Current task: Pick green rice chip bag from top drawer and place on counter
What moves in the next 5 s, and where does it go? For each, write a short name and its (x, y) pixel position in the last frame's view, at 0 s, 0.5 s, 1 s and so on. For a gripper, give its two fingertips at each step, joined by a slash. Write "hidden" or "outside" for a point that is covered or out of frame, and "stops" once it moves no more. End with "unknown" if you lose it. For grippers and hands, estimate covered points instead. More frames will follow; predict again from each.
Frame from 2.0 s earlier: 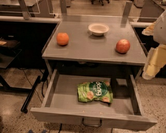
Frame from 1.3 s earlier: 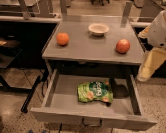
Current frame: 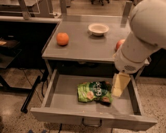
robot gripper with yellow fingers: (115, 97)/(114, 56) (109, 102)/(108, 63) (107, 104)/(106, 66) (99, 102)/(100, 69) (96, 103)/(96, 74) (93, 105)/(95, 77) (92, 105)/(94, 78) (90, 104)/(92, 79) (89, 103)/(92, 79) (90, 104)/(92, 81) (90, 103)/(92, 82)

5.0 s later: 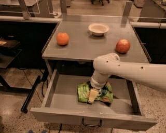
green rice chip bag: (95, 92) (95, 92) (95, 92) (96, 91) (99, 91) (105, 87) (111, 81) (108, 78) (103, 68) (102, 68) (98, 66)
robot gripper with yellow fingers: (90, 103)/(92, 82) (91, 101)/(93, 86) (91, 99)/(92, 89) (92, 97)/(94, 90) (96, 95)/(97, 90) (101, 91)/(102, 86) (107, 85)/(108, 80) (103, 82)/(104, 77) (98, 72)/(100, 66) (97, 72)/(98, 67) (93, 69)/(94, 64)

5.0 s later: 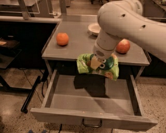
green rice chip bag: (98, 66) (93, 64) (96, 64) (101, 60) (94, 54) (86, 49) (85, 48) (88, 44) (92, 43) (93, 44) (93, 44)
robot gripper with yellow fingers: (93, 69)/(94, 64) (88, 66)/(90, 61) (91, 66)/(92, 61) (96, 63)/(98, 57) (89, 56)/(91, 51) (81, 51)/(83, 46) (81, 51)/(83, 46) (84, 46)/(86, 42) (88, 44)/(90, 40) (89, 46)/(91, 41) (89, 46)/(91, 41)

